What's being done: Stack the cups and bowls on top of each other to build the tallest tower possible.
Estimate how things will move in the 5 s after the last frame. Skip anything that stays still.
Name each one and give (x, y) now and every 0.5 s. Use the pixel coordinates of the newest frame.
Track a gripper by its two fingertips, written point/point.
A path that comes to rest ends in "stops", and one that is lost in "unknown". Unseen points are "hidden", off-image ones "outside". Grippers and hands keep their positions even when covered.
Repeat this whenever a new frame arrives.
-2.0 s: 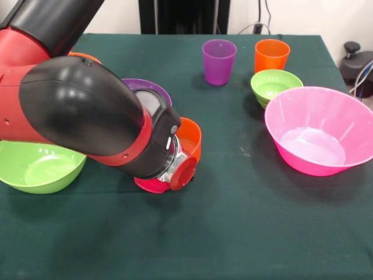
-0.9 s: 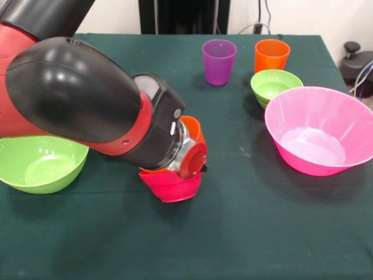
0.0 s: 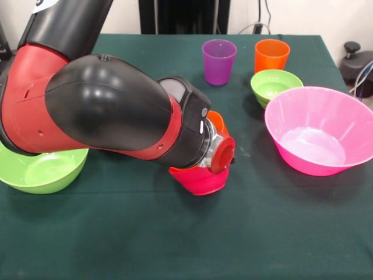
translucent orange bowl: (196, 144) (196, 154) (209, 162) (200, 169) (205, 176) (215, 182) (217, 185) (214, 185) (208, 182) stops
small pink bowl: (199, 171) (198, 176) (205, 181) (199, 185) (205, 190) (212, 194) (215, 197) (214, 197) (210, 195) stops
robot gripper: (234, 161)/(221, 158) (232, 177)/(219, 173) (228, 197)/(216, 192) (226, 210)/(210, 204) (243, 224)/(212, 211) (253, 232)/(222, 219) (254, 236)/(222, 223) (261, 213)/(228, 202) (273, 174)/(238, 165) (287, 145)/(250, 137) (280, 139)/(244, 131)

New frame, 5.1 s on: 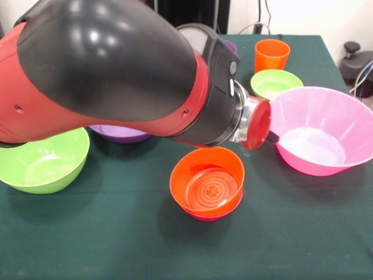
robot gripper: (278, 139)/(241, 131) (255, 136)/(220, 128) (233, 119)/(198, 111) (218, 112)/(183, 103) (191, 121)/(158, 111) (162, 128)/(130, 116) (143, 136)/(112, 122) (144, 141)/(114, 128) (149, 138)/(119, 125) (143, 135)/(115, 122) (141, 137)/(113, 123)

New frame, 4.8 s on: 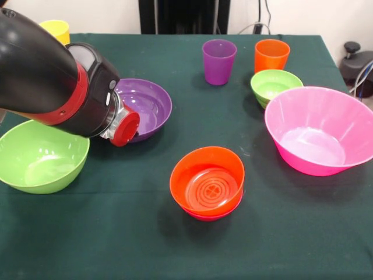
robot gripper: (138, 135)/(110, 121) (145, 138)/(117, 125) (150, 141)/(123, 128) (151, 144)/(132, 134) (151, 146)/(139, 140) (152, 146)/(140, 140) (164, 153)/(135, 139) (165, 152)/(135, 138) (172, 140)/(142, 127) (187, 118)/(155, 108) (197, 105)/(165, 96)

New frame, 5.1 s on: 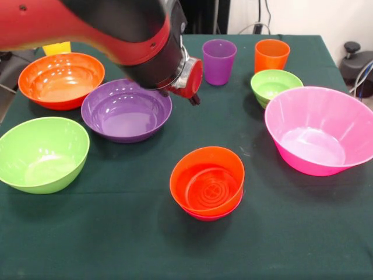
robot gripper: (198, 103)/(166, 95) (191, 103)/(160, 94) (185, 103)/(154, 94) (181, 104)/(151, 94) (182, 109)/(152, 99) (185, 120)/(156, 110) (187, 127)/(159, 117) (190, 130)/(163, 121) (189, 133)/(165, 125) (180, 132)/(169, 128) (177, 134)/(166, 129)

